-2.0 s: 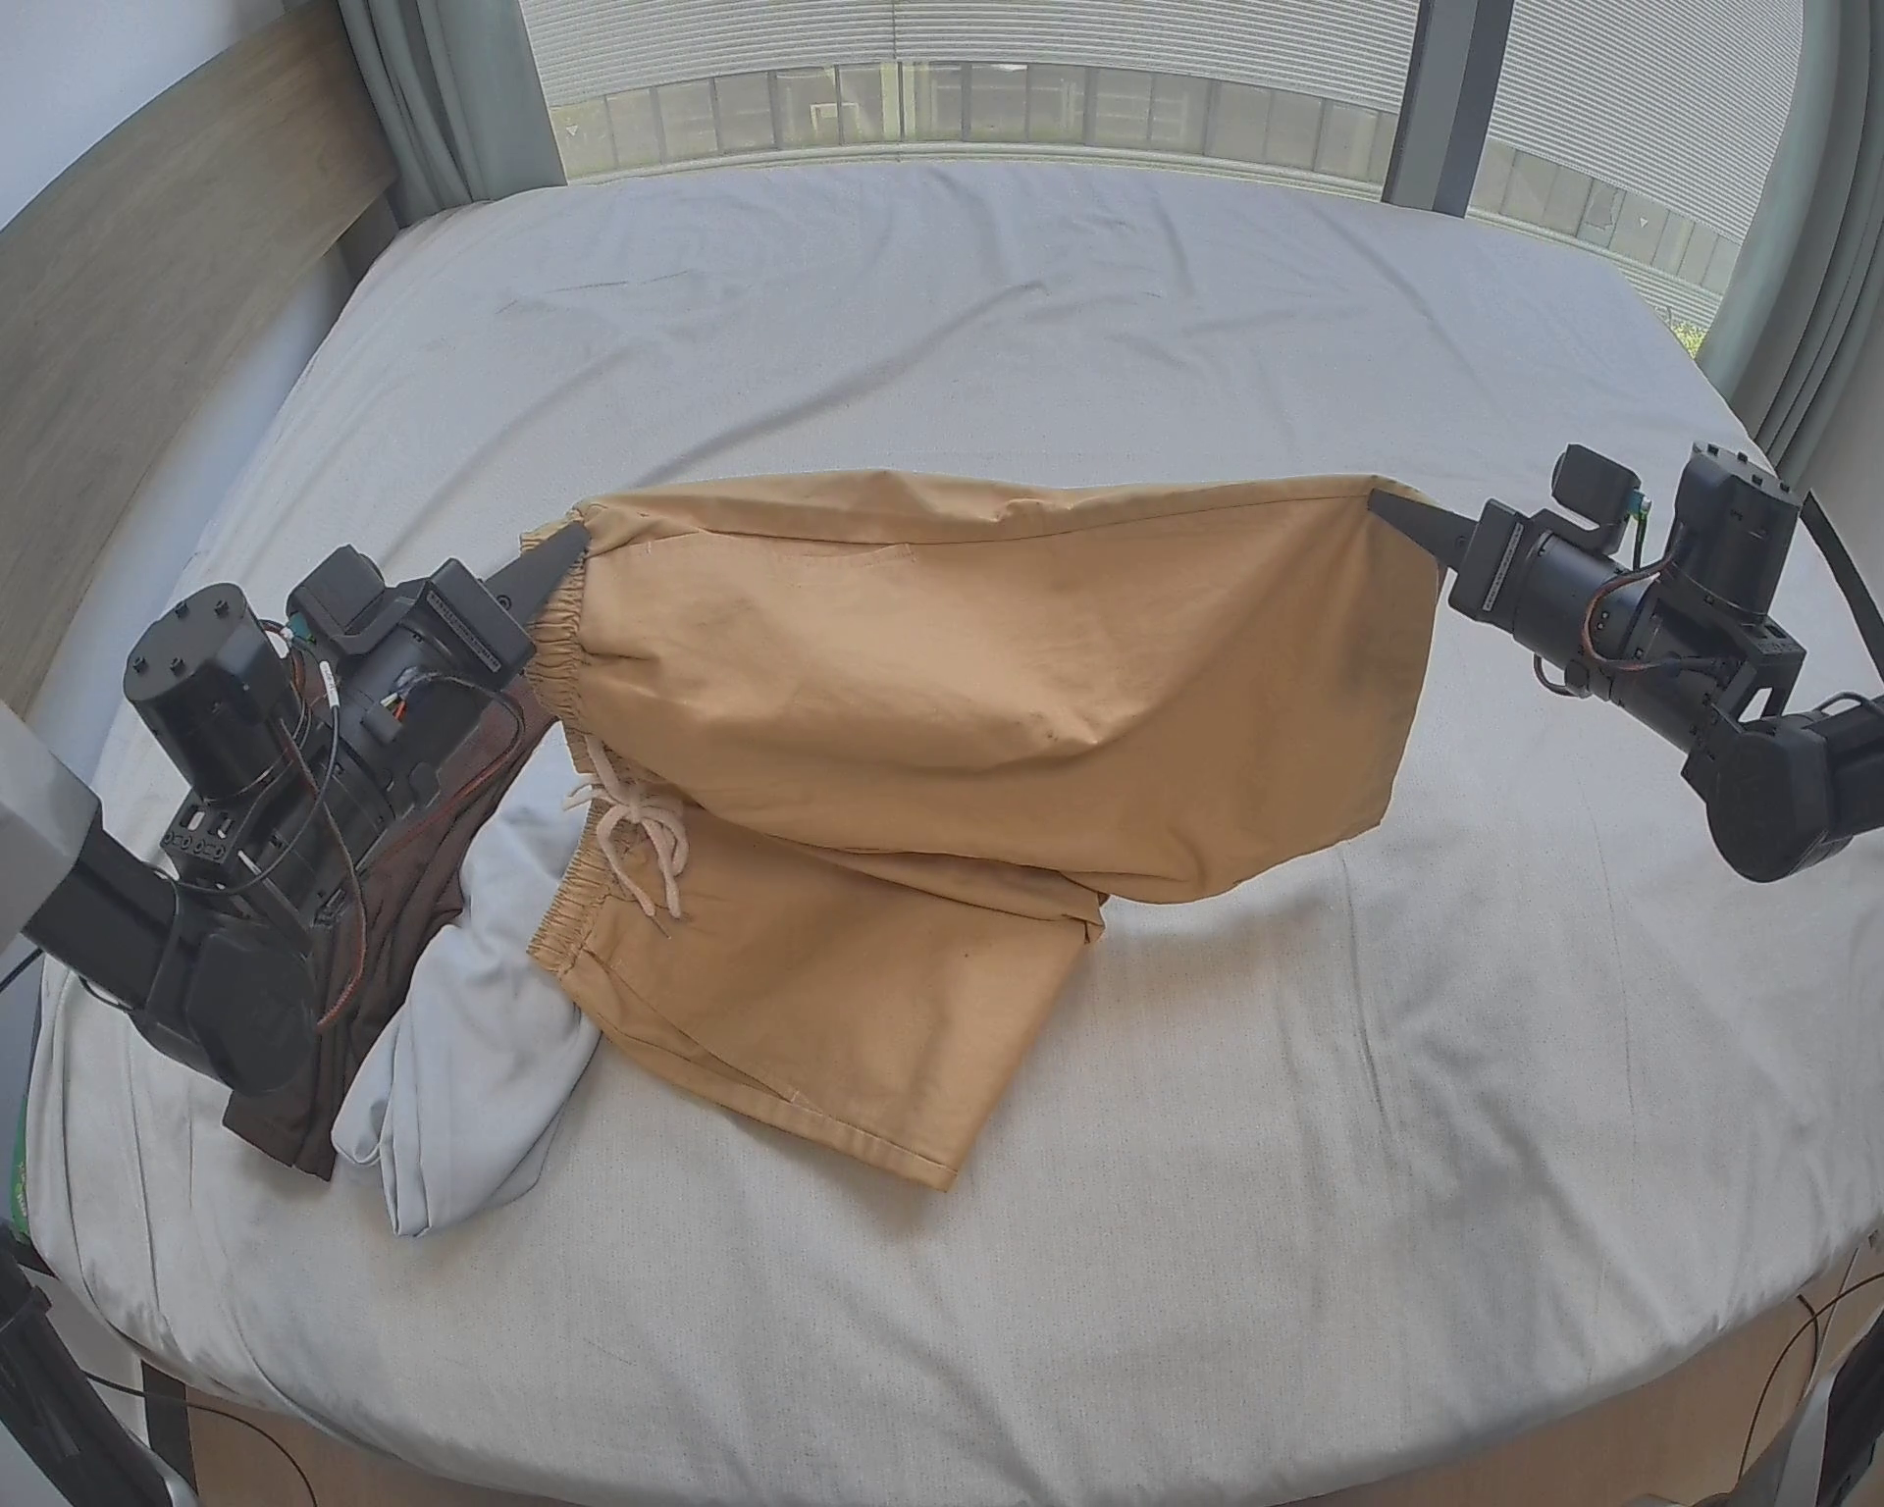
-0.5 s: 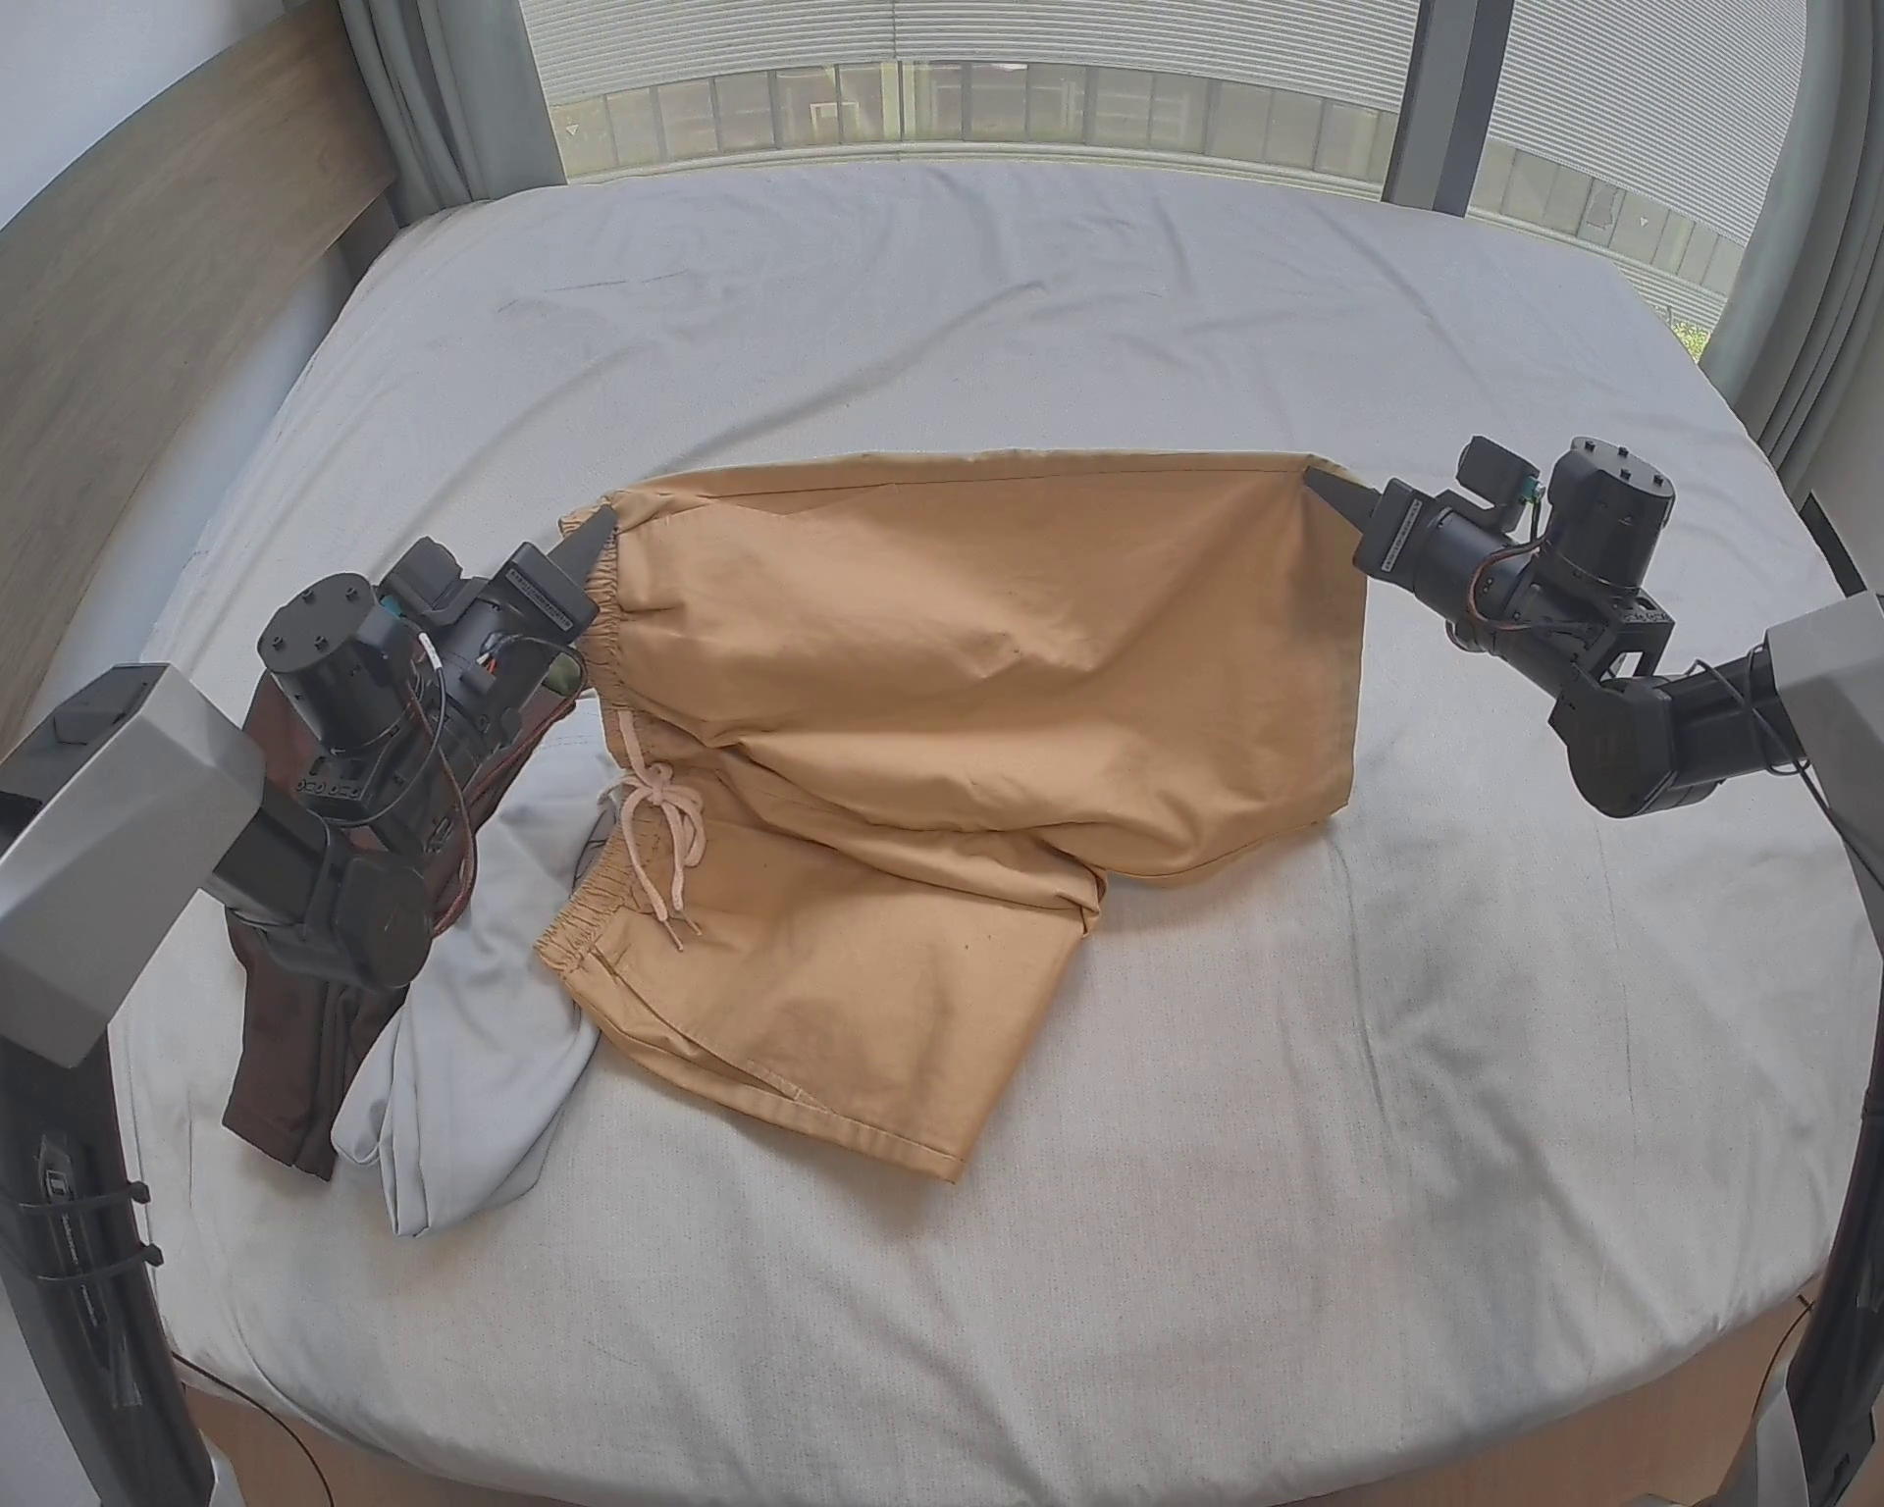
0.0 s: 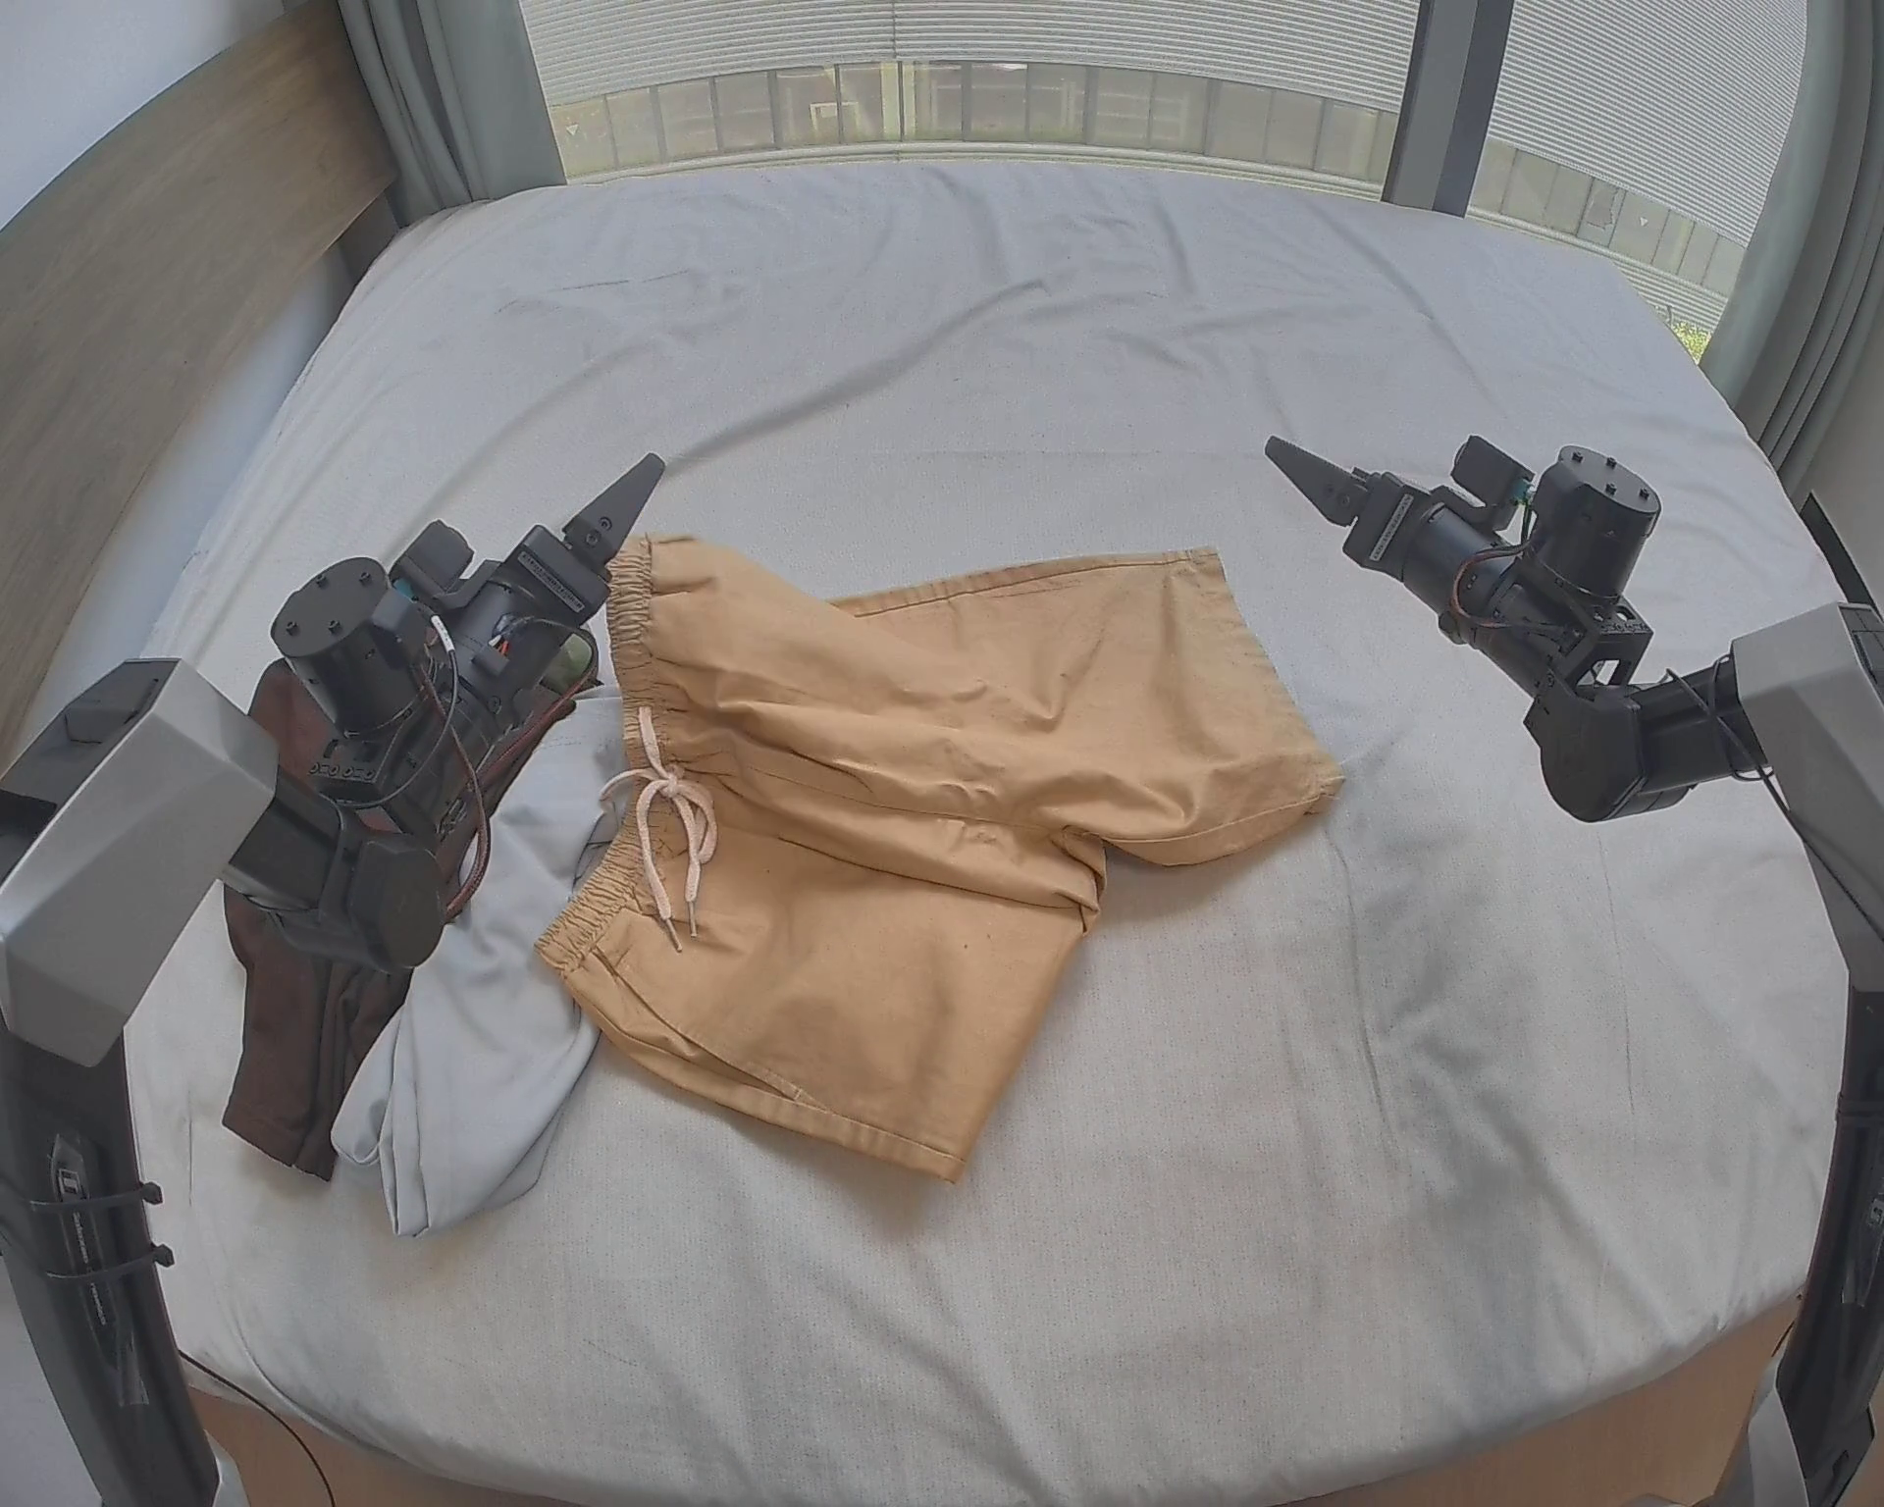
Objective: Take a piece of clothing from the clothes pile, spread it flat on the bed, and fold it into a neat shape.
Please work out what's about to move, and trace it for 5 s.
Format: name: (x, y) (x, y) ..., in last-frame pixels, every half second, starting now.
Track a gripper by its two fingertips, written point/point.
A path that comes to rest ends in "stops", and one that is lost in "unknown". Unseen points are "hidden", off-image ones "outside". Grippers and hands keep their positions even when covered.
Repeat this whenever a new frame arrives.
tan drawstring shorts: (913, 830) (913, 831) (913, 832) (913, 833) (914, 834) (915, 835) (918, 832) (926, 824) (931, 809) (933, 791) (933, 786)
robot's left gripper: (584, 532)/(652, 467) (581, 578)/(651, 511) (538, 720)/(593, 687) (546, 798)/(609, 796) (570, 834)/(642, 855) (583, 876)/(657, 900) (587, 884)/(662, 907) stops
robot's right gripper: (1277, 438)/(1359, 469) (1220, 544)/(1311, 570) (1132, 738)/(1230, 737) (1039, 929)/(1139, 904) (991, 978)/(1096, 953) (1011, 986)/(1037, 981) (1043, 1001)/(1047, 1000) (1050, 970)/(1055, 970) (977, 865)/(982, 865) (927, 798)/(932, 798) (896, 781)/(901, 781)

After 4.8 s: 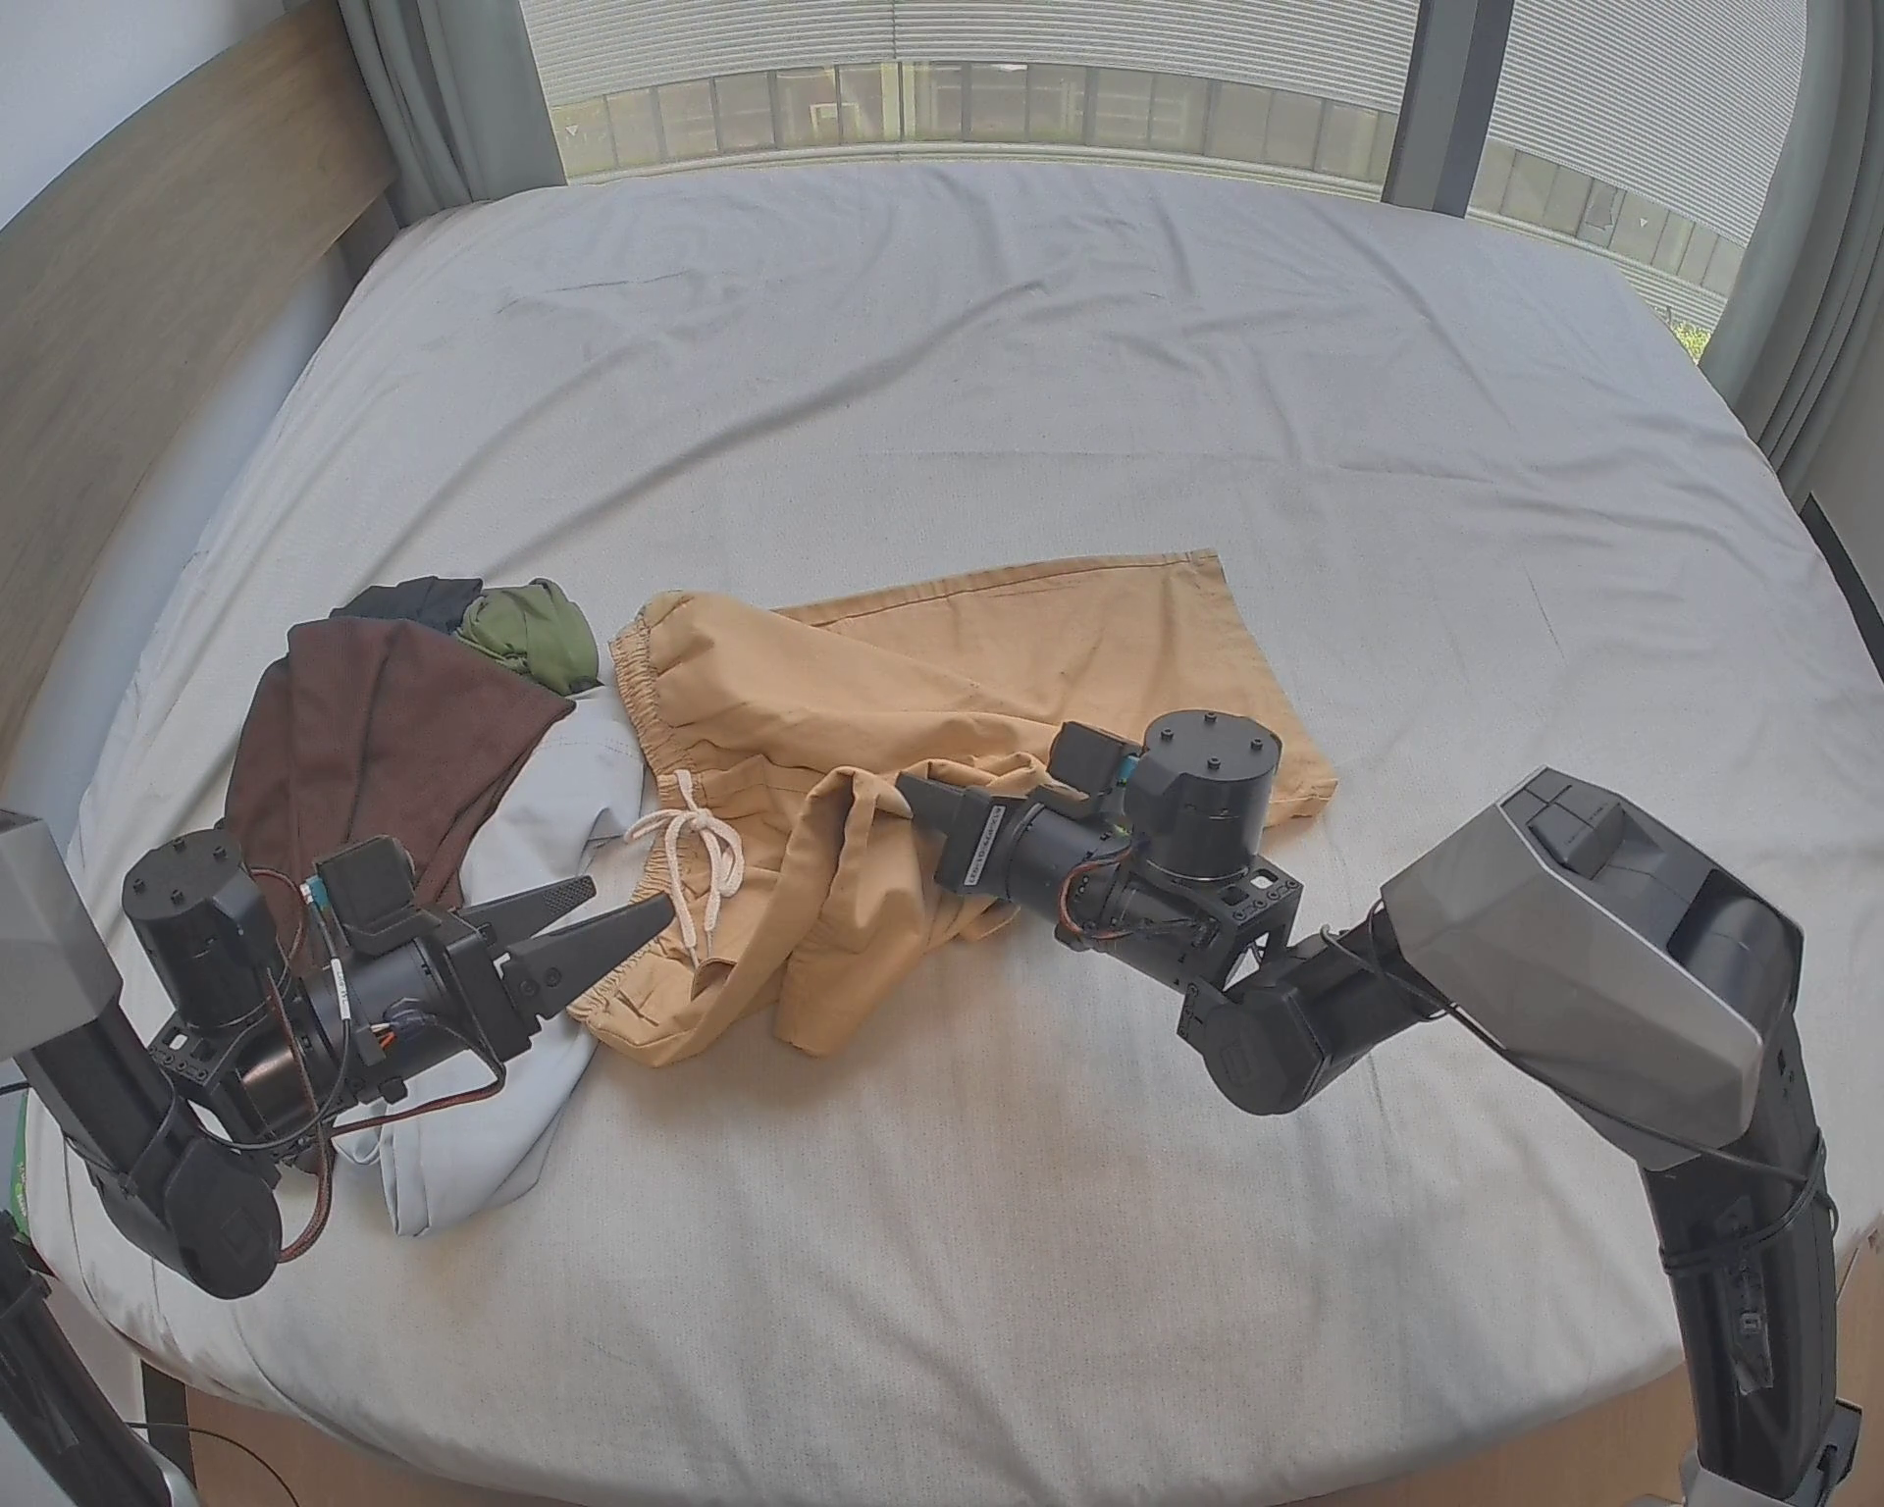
robot's left gripper: (588, 882)/(663, 905) (603, 894)/(678, 920) (606, 903)/(683, 930) (607, 902)/(685, 930) (607, 905)/(685, 932) (611, 915)/(689, 944) (621, 924)/(699, 954) stops
robot's right gripper: (904, 772)/(909, 772) (896, 788)/(913, 790) (899, 708)/(1015, 732) (996, 849)/(1117, 865) (1038, 897)/(1151, 912) (1004, 923)/(1118, 923) (921, 942)/(1042, 931) (855, 854)/(978, 847) (817, 823)/(936, 821) (864, 763)/(988, 769) (965, 857)/(1090, 868)

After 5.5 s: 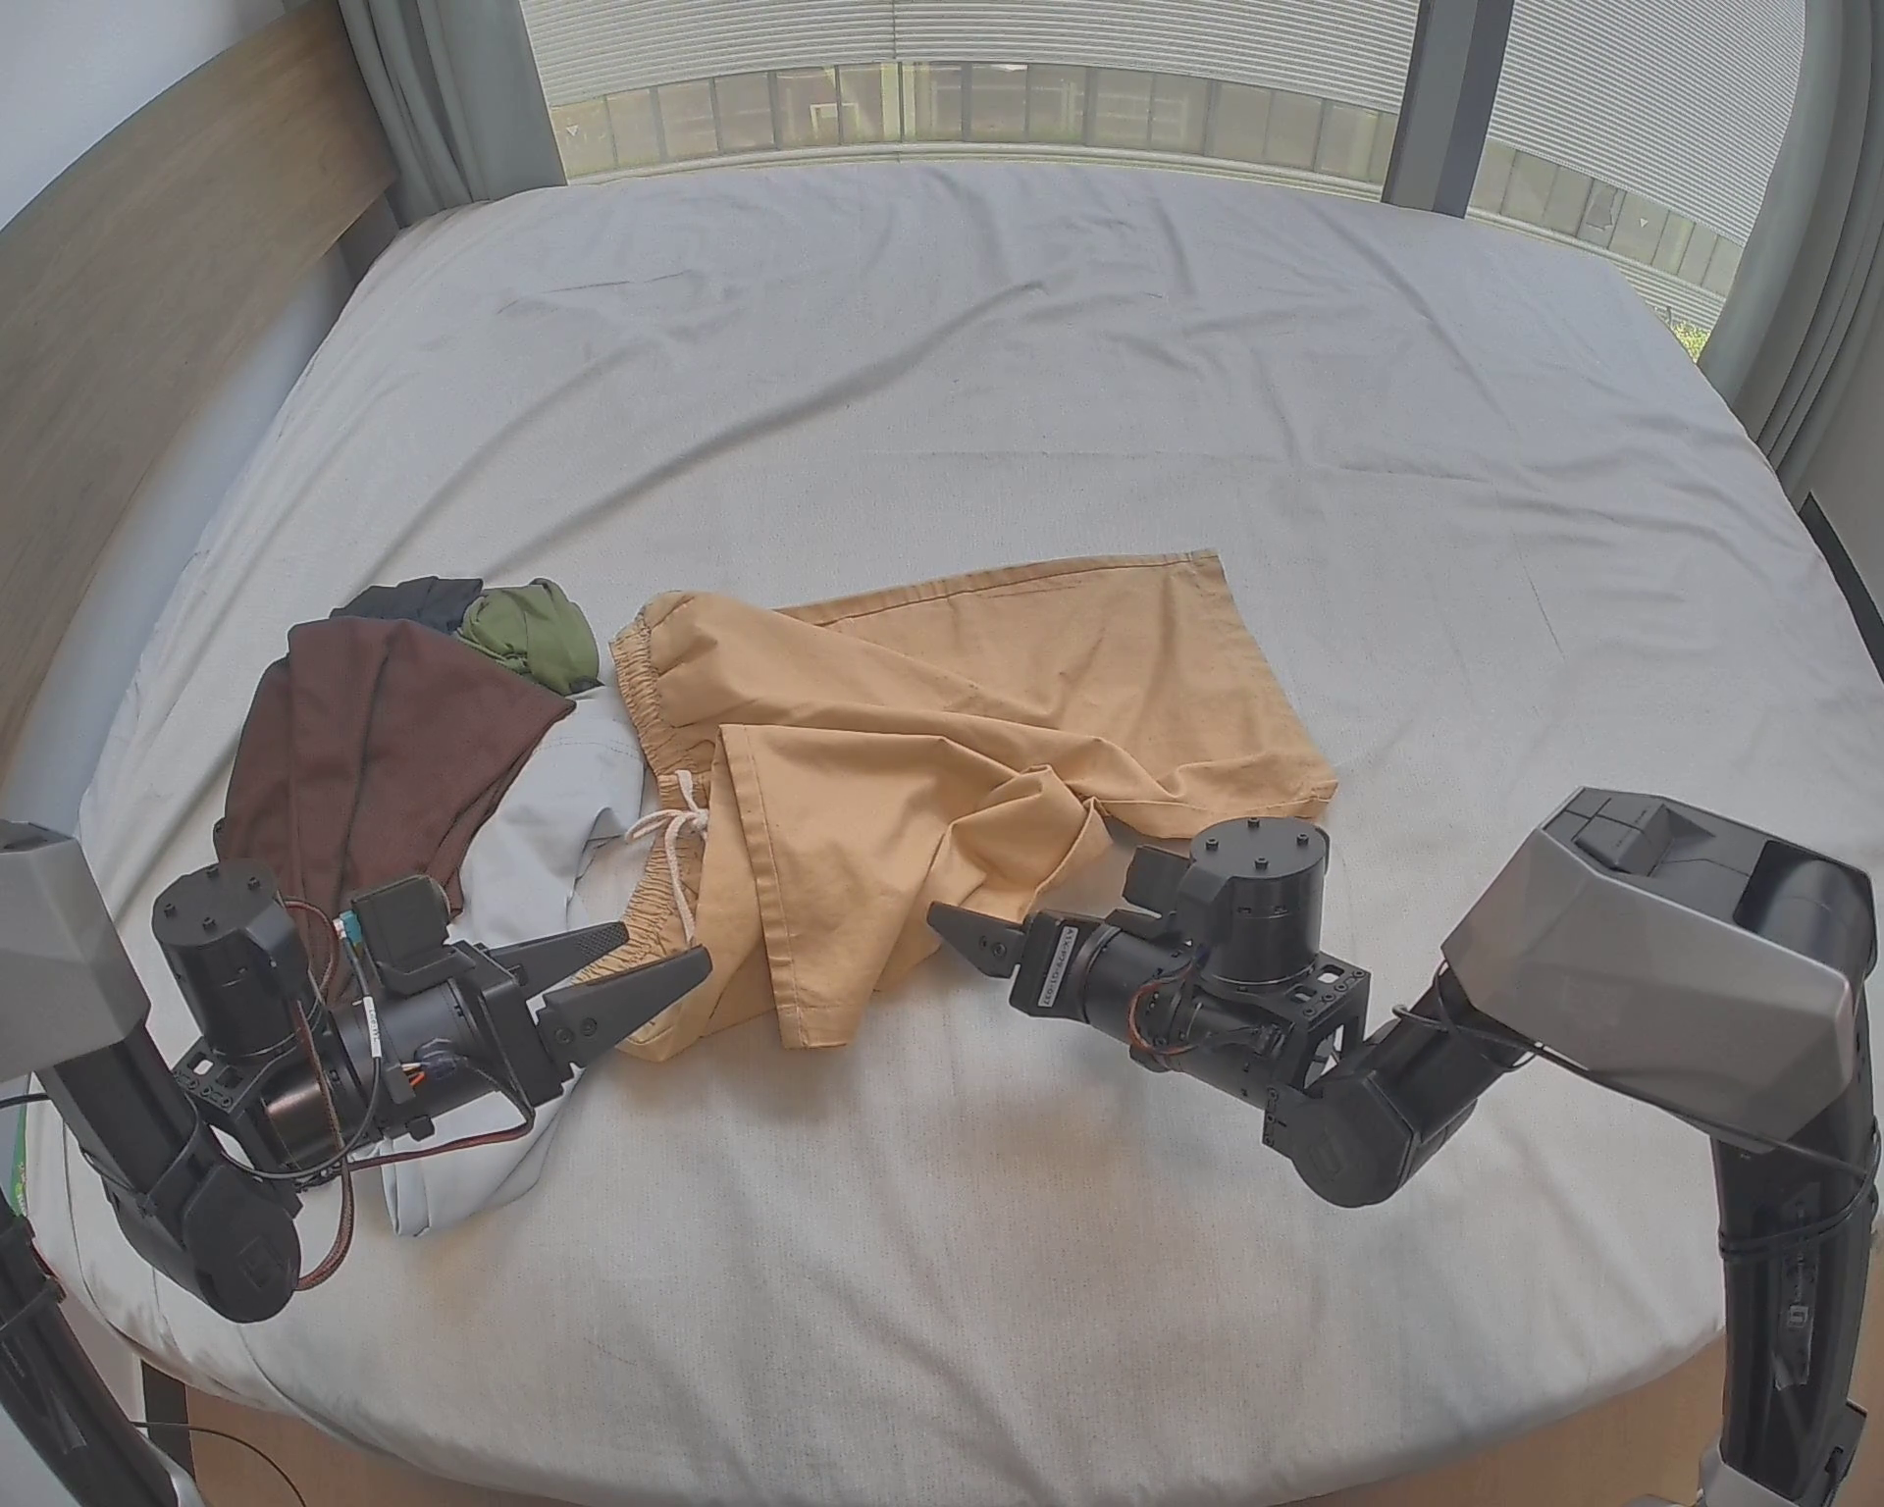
robot's left gripper: (622, 928)/(700, 958) (622, 930)/(700, 961) (624, 933)/(702, 963) (630, 934)/(708, 966) (632, 941)/(711, 973) (633, 942)/(711, 975) stops
robot's right gripper: (939, 900)/(1054, 920) (990, 887)/(995, 888) (1012, 879)/(1017, 881) (1133, 797)/(1138, 800) (1210, 811)/(1214, 814) (1252, 796)/(1256, 799) (1201, 796)/(1304, 843) (1173, 882)/(1278, 912) (1074, 948)/(1177, 975) (1021, 945)/(1116, 974) (1039, 967)/(1126, 1004)

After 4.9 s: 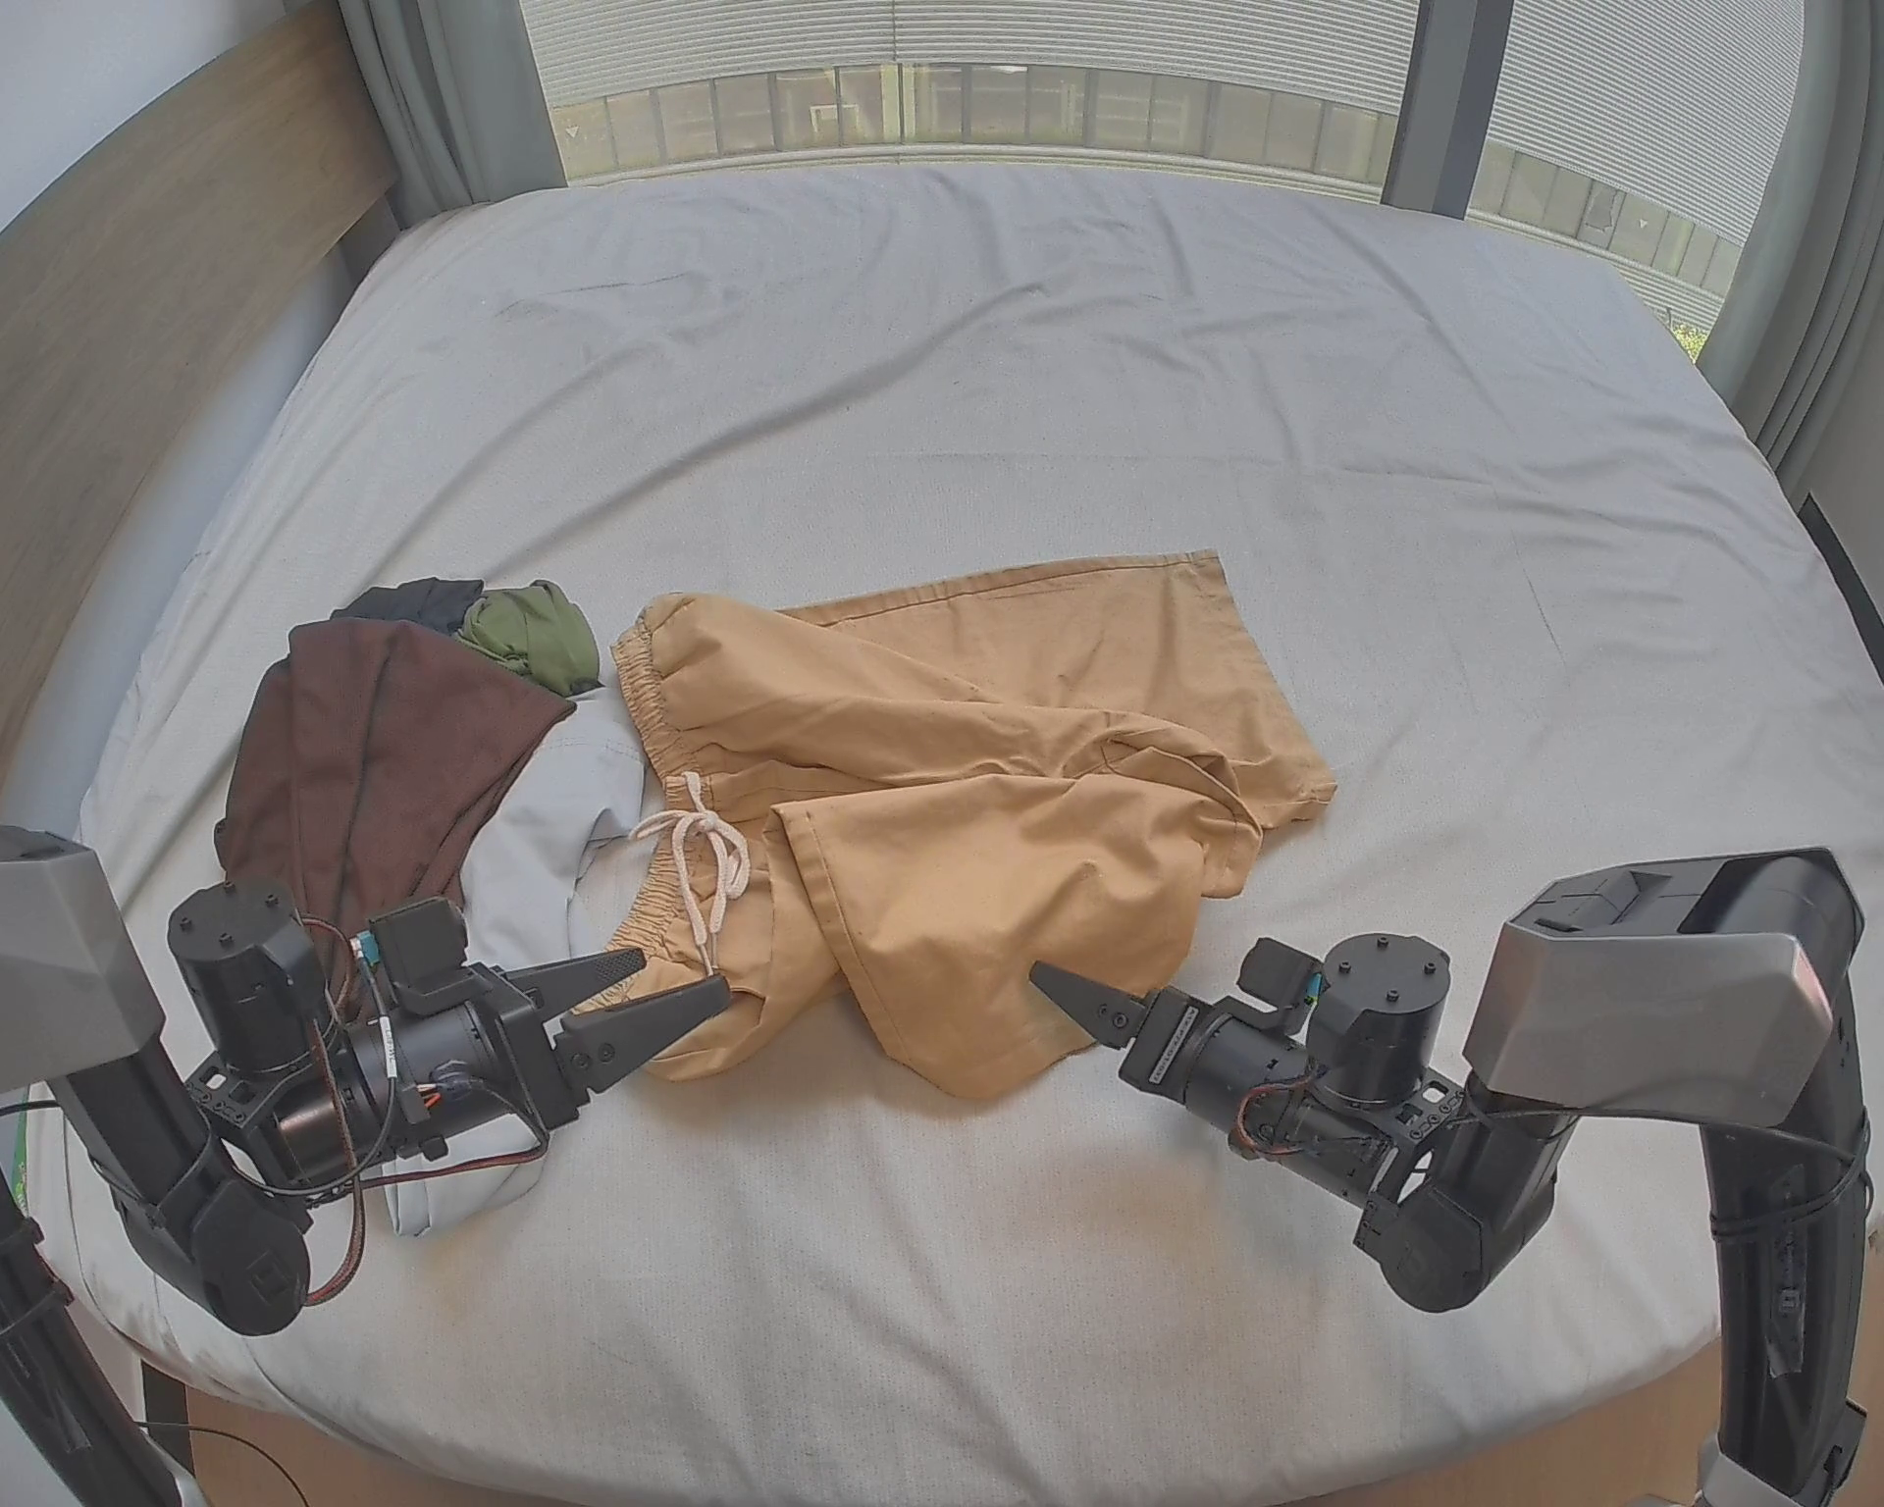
tan drawstring shorts: (951, 815) (954, 816) (957, 817) (960, 818) (967, 852) (973, 864) stops
robot's right gripper: (1040, 967)/(1127, 1002) (1046, 936)/(1130, 976) (1100, 966)/(1117, 974) (1187, 943)/(1191, 945) (1286, 954)/(1290, 956) (1328, 943)/(1332, 944) (1321, 942)/(1334, 944) (1270, 968)/(1358, 988) (1209, 973)/(1287, 995) (1203, 1055)/(1258, 1070) (1282, 1029)/(1311, 1061)

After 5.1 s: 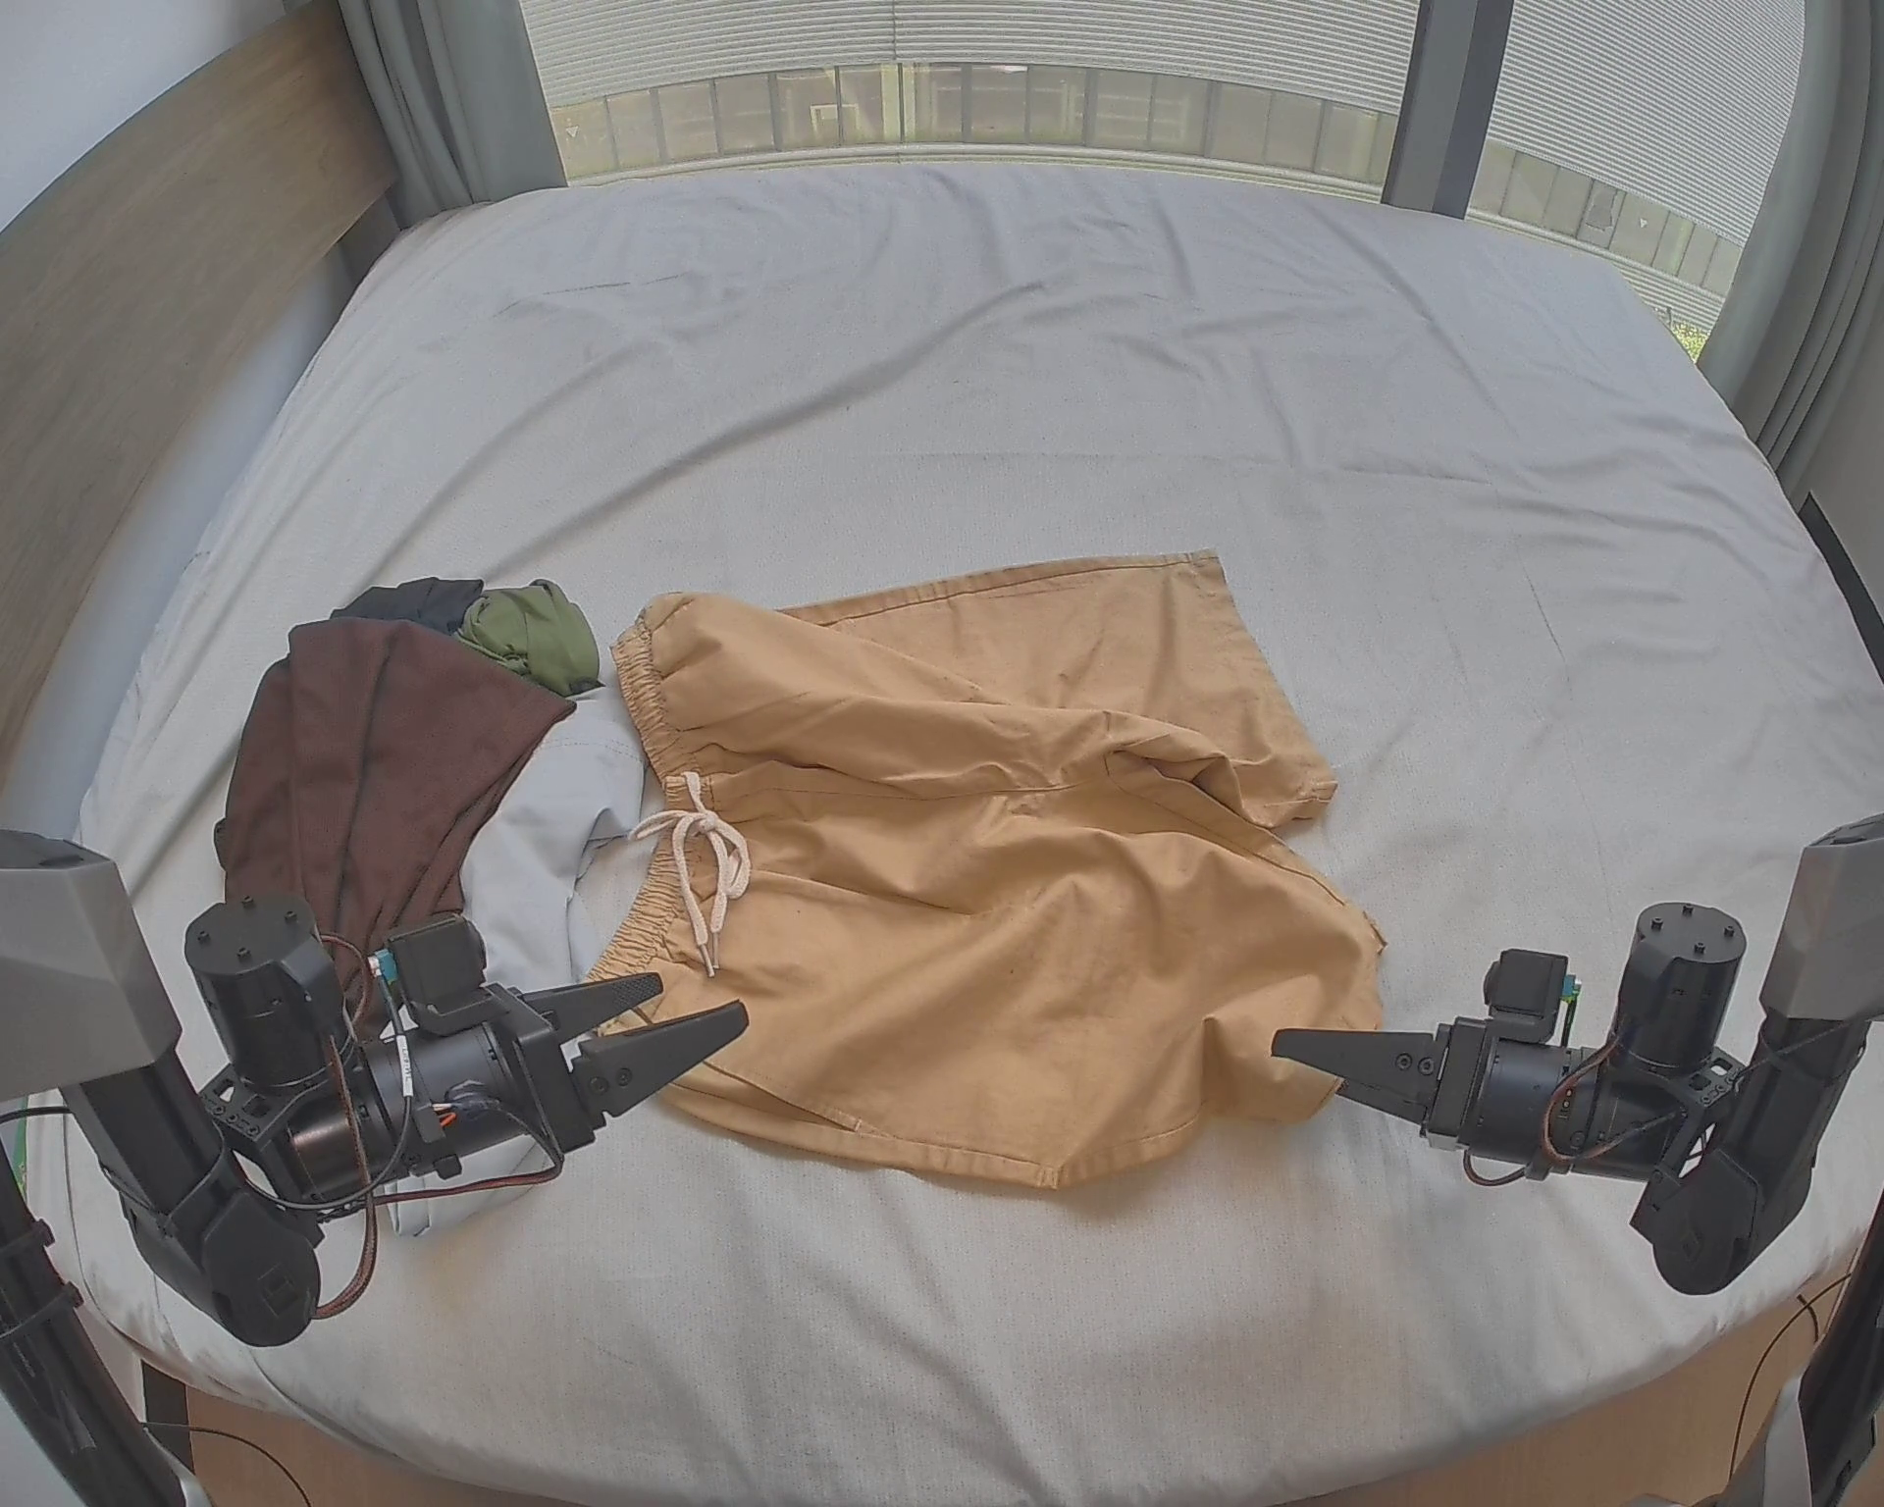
robot's left gripper: (656, 978)/(736, 1013) (656, 981)/(737, 1016) (657, 981)/(737, 1016) (660, 984)/(741, 1020) (660, 999)/(740, 1032) (658, 1002)/(739, 1034) (651, 1000)/(731, 1031) (629, 1008)/(707, 1032) (578, 1023)/(659, 1026) (566, 1016)/(646, 999) (586, 1010)/(663, 990)
robot's right gripper: (1281, 1033)/(1312, 1063) (1233, 1081)/(1284, 1074) (1182, 1132)/(1236, 1120) (1209, 1203)/(1260, 1187) (1244, 1212)/(1293, 1202) (1260, 1206)/(1317, 1204) (1274, 1189)/(1330, 1191) (1299, 1177)/(1302, 1177) stops

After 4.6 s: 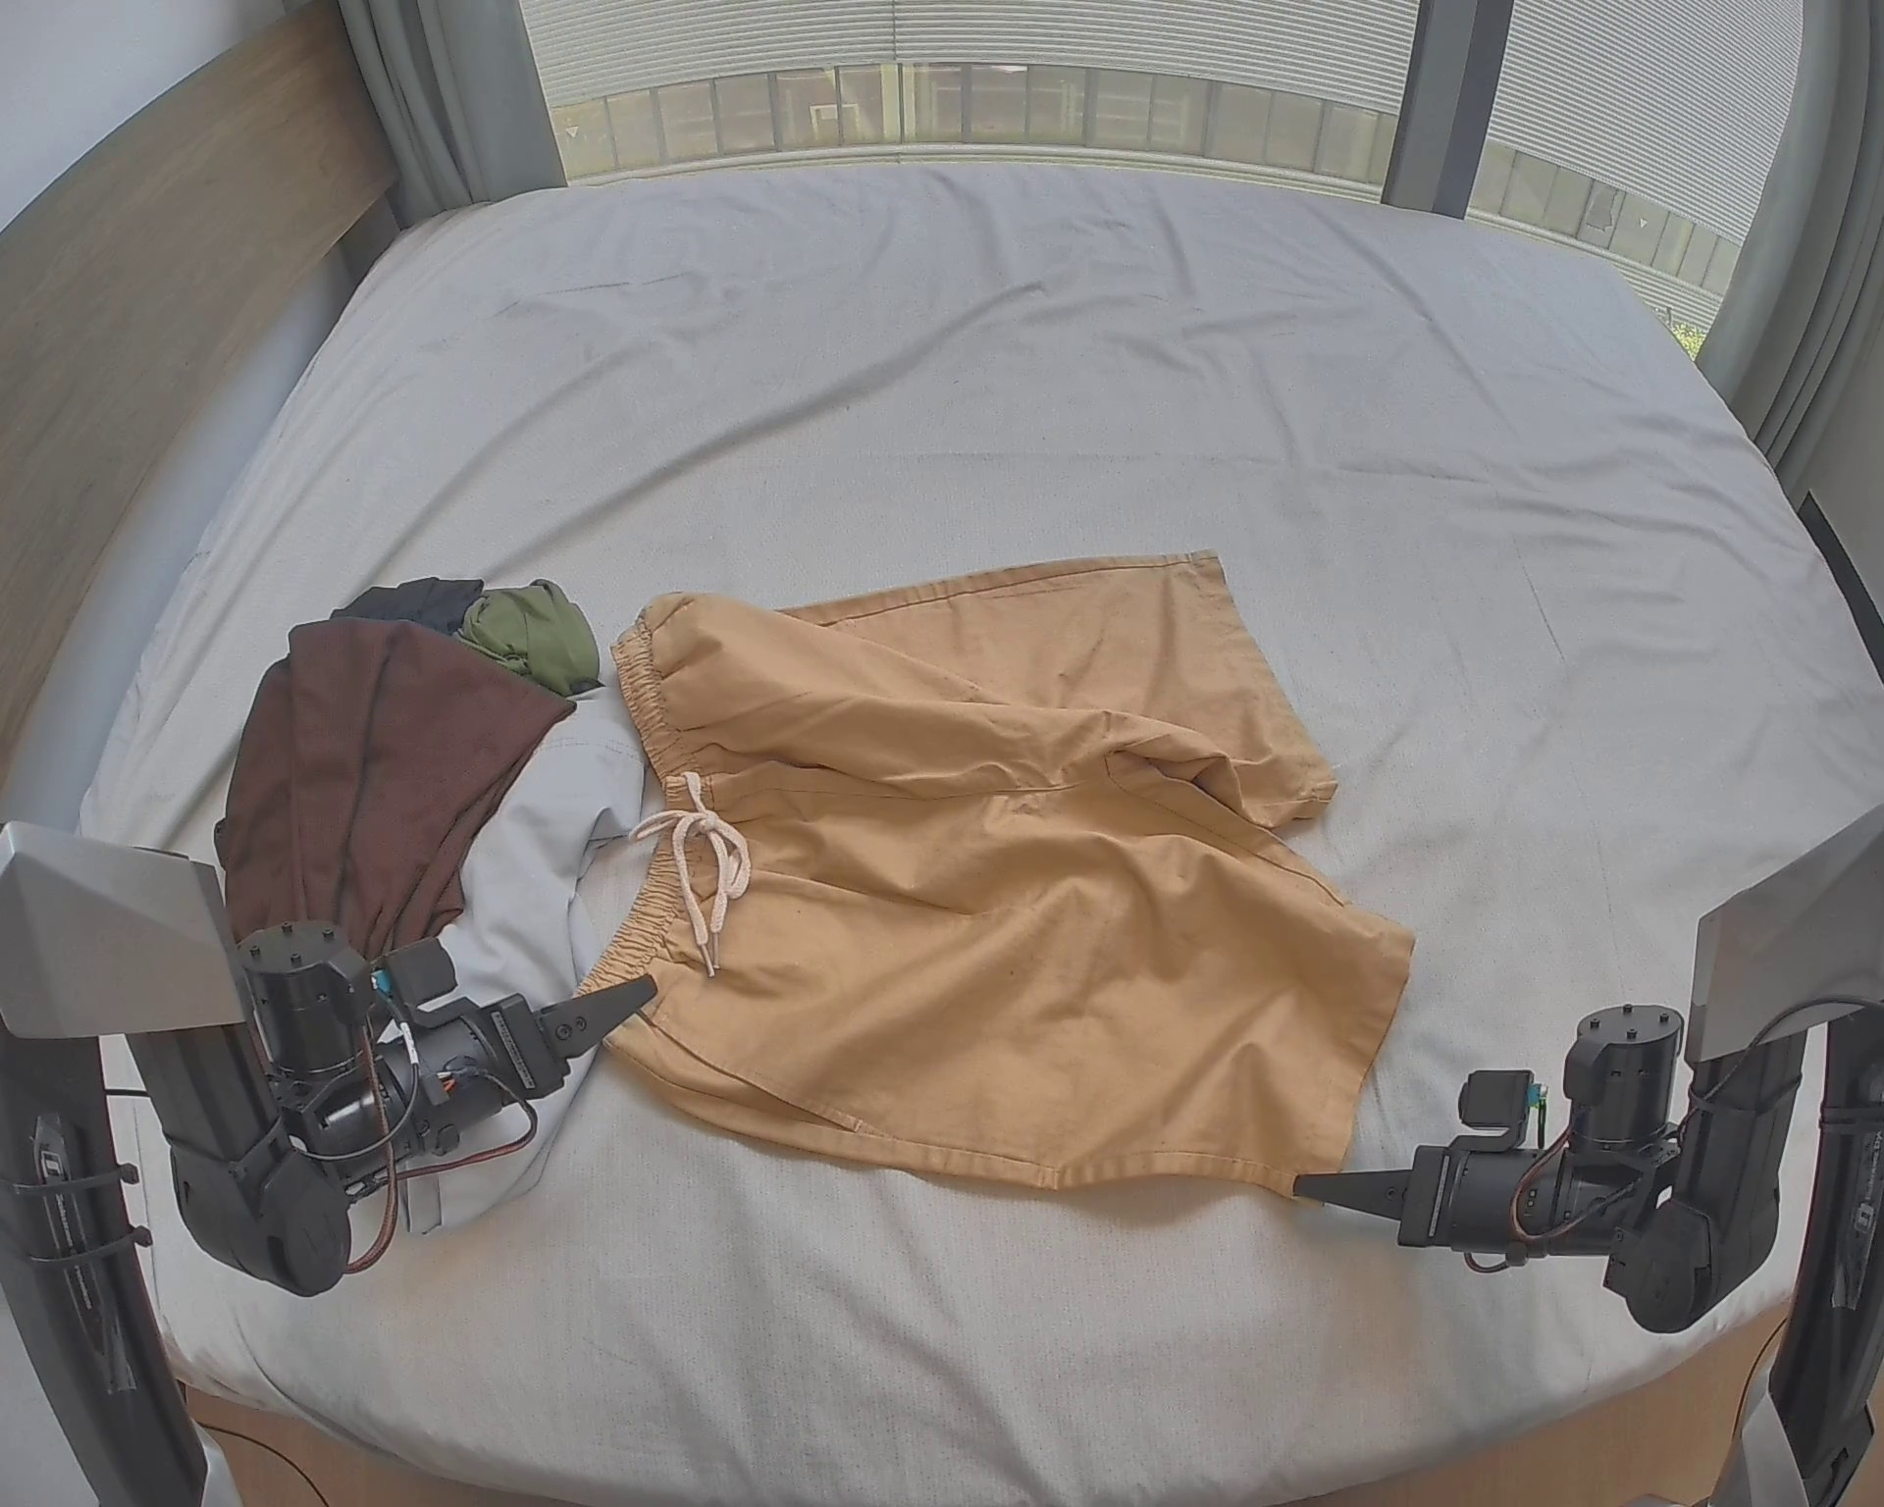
tan drawstring shorts: (992, 883) (992, 883) (994, 890) (995, 905) (995, 923) stops
robot's left gripper: (570, 1006)/(648, 985) (591, 1014)/(665, 993) (622, 1005)/(628, 1003) (606, 1079)/(611, 1077) (617, 1171)/(622, 1170) (609, 1201)/(616, 1201) (602, 1206)/(623, 1206) (555, 1083)/(624, 1055) (552, 1027)/(619, 1000) (562, 1042)/(631, 1015) (566, 1050)/(635, 1024)
robot's right gripper: (1300, 1179)/(1304, 1179) (1302, 1180)/(1305, 1180) (1310, 1184)/(1313, 1184) (1345, 1190)/(1348, 1190) (1355, 1221)/(1358, 1221) (1348, 1242)/(1351, 1242) (1347, 1248)/(1354, 1248) (1387, 1104)/(1438, 1110) (1388, 935)/(1438, 949) (1366, 926)/(1418, 944) (1328, 935)/(1379, 948)

